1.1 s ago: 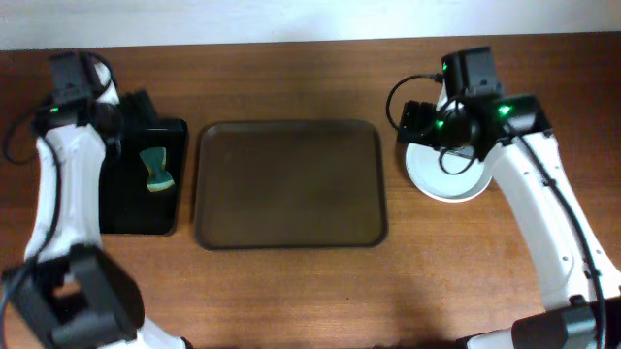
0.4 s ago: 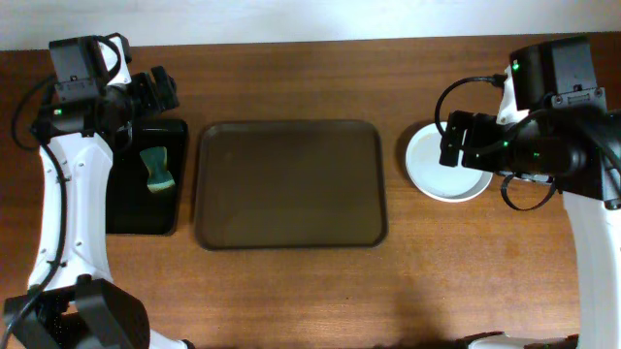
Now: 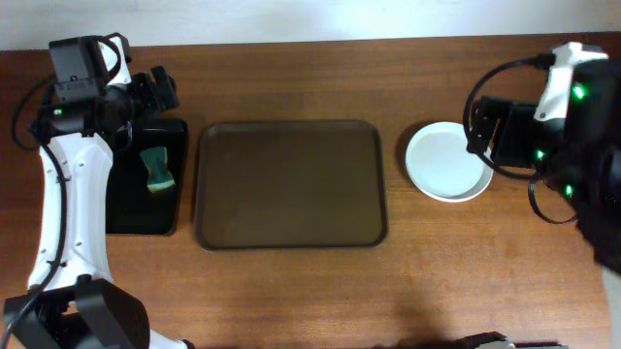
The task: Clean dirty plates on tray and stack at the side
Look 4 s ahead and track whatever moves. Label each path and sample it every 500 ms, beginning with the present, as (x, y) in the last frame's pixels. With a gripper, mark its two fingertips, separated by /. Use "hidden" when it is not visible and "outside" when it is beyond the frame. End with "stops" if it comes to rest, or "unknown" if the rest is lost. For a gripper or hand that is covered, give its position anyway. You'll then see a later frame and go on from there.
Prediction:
left gripper: (160, 68)/(173, 83) (160, 68)/(173, 83) (160, 68)/(173, 83) (160, 68)/(173, 83) (160, 68)/(173, 83) (128, 118)/(186, 130) (139, 213)/(202, 211) (145, 221)/(206, 221) (145, 221)/(206, 221)
right gripper: (471, 149)/(480, 101) (457, 184)/(506, 172) (453, 195)/(512, 193) (435, 207)/(490, 203) (429, 210)/(481, 207) stops

